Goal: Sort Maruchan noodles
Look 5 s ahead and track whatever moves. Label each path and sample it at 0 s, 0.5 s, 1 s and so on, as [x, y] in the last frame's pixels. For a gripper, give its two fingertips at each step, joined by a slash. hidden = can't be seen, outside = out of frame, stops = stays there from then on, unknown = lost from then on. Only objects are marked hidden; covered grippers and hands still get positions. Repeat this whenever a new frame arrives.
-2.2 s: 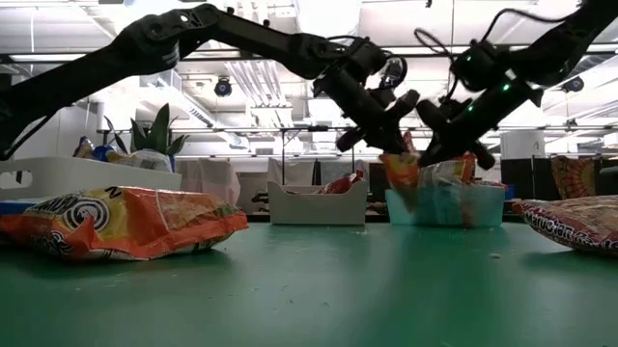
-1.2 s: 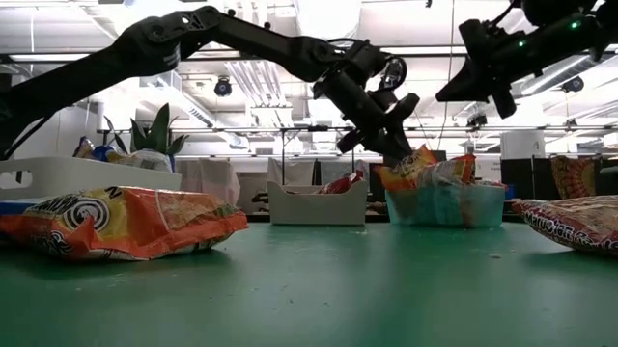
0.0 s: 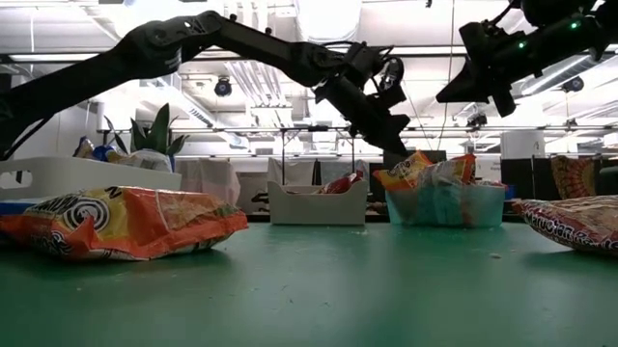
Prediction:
robot's left gripper: [406, 150]/[406, 150] [370, 96]/[370, 96] [344, 80]/[344, 80] [247, 85]/[247, 85] [148, 128]/[146, 121] [107, 126]/[98, 115] [82, 150]/[79, 142] [56, 174]/[52, 173] outside outside outside
robot's right gripper: [435, 99]/[435, 99] [436, 102]/[436, 102] [436, 104]/[436, 104] [432, 111]/[432, 111] [419, 67]/[419, 68] [403, 62]/[403, 62] [383, 75]/[383, 75] [376, 82]/[376, 82] [375, 83]/[375, 83] [375, 82]/[375, 82] [377, 88]/[377, 88]

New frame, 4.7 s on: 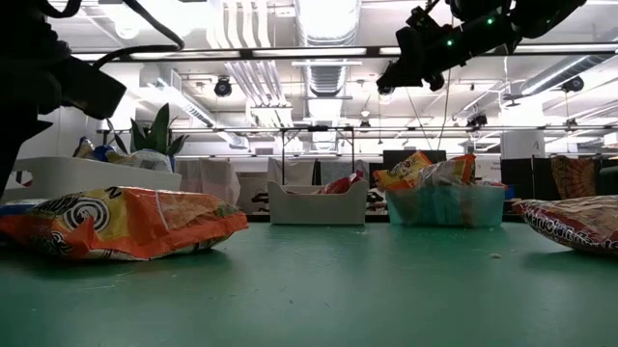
orange noodle packet: [121, 223] [126, 223] [150, 223] [199, 223] [226, 224] stops
blue and yellow noodle packet: [21, 220] [25, 219] [42, 216] [85, 214] [118, 218] [118, 218] [118, 218] [124, 217] [132, 217] stops
robot's left gripper: outside outside outside [111, 158]/[111, 158] [159, 124]/[159, 124] [91, 143]/[82, 140] [85, 186]/[52, 199] [87, 200]/[76, 206] [160, 132]/[160, 132] [122, 146]/[118, 146] [103, 197]/[70, 205]
robot's right gripper: [376, 84]/[376, 84] [377, 88]/[377, 88] [377, 88]/[377, 88] [371, 82]/[371, 82] [358, 60]/[358, 60] [350, 64]/[350, 64] [350, 64]/[350, 64] [350, 64]/[350, 64] [327, 82]/[326, 87] [272, 136]/[274, 143] [253, 156]/[256, 162]

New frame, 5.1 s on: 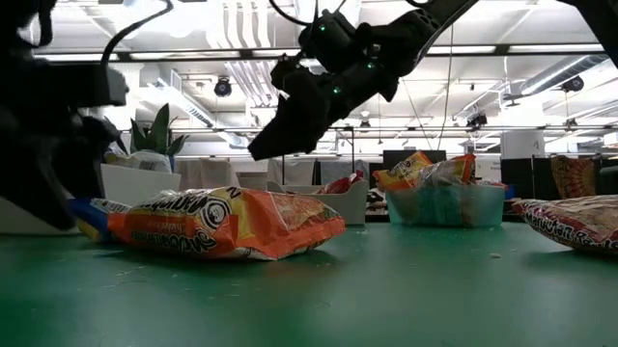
blue and yellow noodle packet: [134, 217] [149, 216] [172, 195] [196, 187] [202, 182] [200, 197] [205, 190] [205, 183] [203, 178] [204, 177] [194, 171]
robot's left gripper: [102, 210]/[72, 221] [133, 207]/[123, 216] [158, 183]/[158, 183] [187, 160]/[187, 160] [204, 138]/[204, 138] [213, 128]/[213, 128] [222, 110]/[222, 110] [170, 135]/[172, 135] [183, 156]/[194, 161] [191, 170]/[198, 176] [196, 160]/[196, 160]
robot's right gripper: [251, 150]/[255, 157] [244, 162]/[245, 166] [231, 147]/[229, 150] [235, 175]/[237, 169] [233, 170]/[240, 164] [222, 186]/[227, 179] [234, 167]/[234, 167] [222, 139]/[222, 139] [221, 138]/[221, 138] [221, 139]/[221, 139] [234, 130]/[242, 136]

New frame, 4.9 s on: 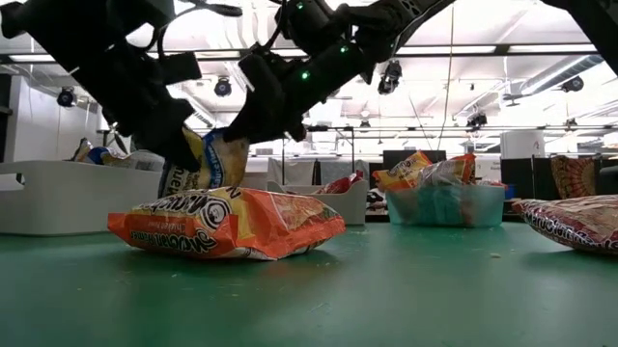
blue and yellow noodle packet: [203, 175] [161, 153] [119, 131] [77, 109] [66, 138] [70, 147] [76, 144] [71, 141] stops
dark red noodle packet: [581, 225] [581, 225] [581, 225] [581, 225] [581, 225] [581, 225] [581, 225] [581, 225] [581, 225] [581, 225] [490, 221]
robot's left gripper: [195, 166]/[196, 166] [199, 90]/[199, 90] [131, 58]/[131, 58] [83, 91]/[83, 91] [63, 128]/[64, 128] [61, 140]/[62, 142] [53, 144]/[52, 148] [155, 85]/[156, 87] [190, 91]/[187, 93] [242, 95]/[234, 101] [256, 91]/[251, 96]
robot's right gripper: [227, 138]/[233, 143] [279, 94]/[286, 104] [311, 94]/[317, 102] [309, 111]/[316, 119] [307, 107]/[314, 115] [307, 107]/[314, 115] [309, 110]/[316, 118] [323, 115]/[329, 127] [388, 140]/[394, 154] outside [565, 225]/[565, 225]

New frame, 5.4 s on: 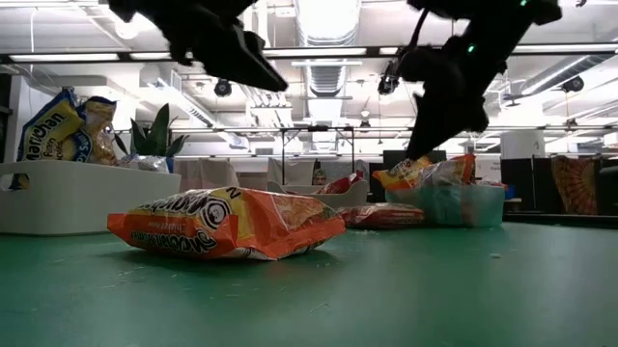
dark red noodle packet: [379, 216] [379, 216] [378, 216] [377, 216] [368, 216] [349, 216] [348, 216] [348, 217] [345, 216] [328, 212] [315, 204]
robot's left gripper: [283, 87]/[275, 87] [319, 117]/[322, 117] [327, 135]/[330, 136] [323, 145]/[326, 146] [324, 143]/[327, 144] [301, 176]/[301, 178] [303, 198]/[303, 200] [300, 223]/[299, 226] [299, 225]/[298, 228] [300, 225]/[299, 227] [300, 219]/[300, 221]
robot's right gripper: [411, 159]/[411, 159] [381, 167]/[381, 167] [354, 210]/[354, 210] [349, 182]/[349, 182] [359, 225]/[359, 225] [362, 182]/[362, 182] [370, 181]/[377, 184] [387, 188]/[414, 203] [359, 200]/[387, 230] [325, 194]/[345, 217] [333, 203]/[336, 206]

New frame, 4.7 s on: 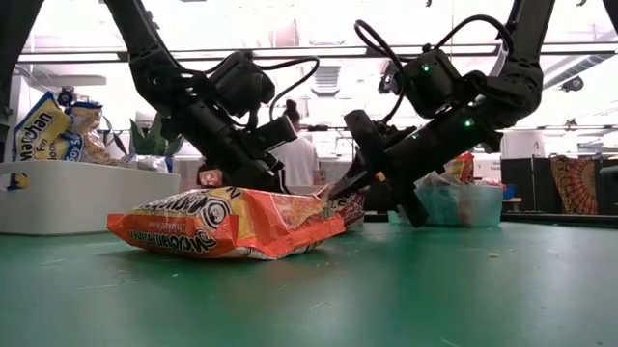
dark red noodle packet: [321, 210] [310, 198] [292, 166] [282, 140] [290, 150] [303, 168] [304, 179] stops
robot's left gripper: [303, 222]/[302, 225] [290, 205]/[289, 207] [273, 107]/[272, 107] [250, 59]/[251, 58] [244, 66]/[246, 65] [245, 64]/[247, 63] [246, 66]/[248, 65] [253, 88]/[255, 87] [239, 109]/[234, 102] [168, 151]/[154, 142] [151, 228]/[137, 225]
robot's right gripper: [330, 199]/[339, 210] [332, 199]/[334, 202] [314, 158]/[316, 160] [291, 116]/[293, 119] [312, 137]/[314, 138] [310, 150]/[312, 151] [306, 171]/[314, 173] [326, 149]/[341, 151] [337, 116]/[341, 130] [393, 160]/[402, 178] [324, 190]/[356, 237]

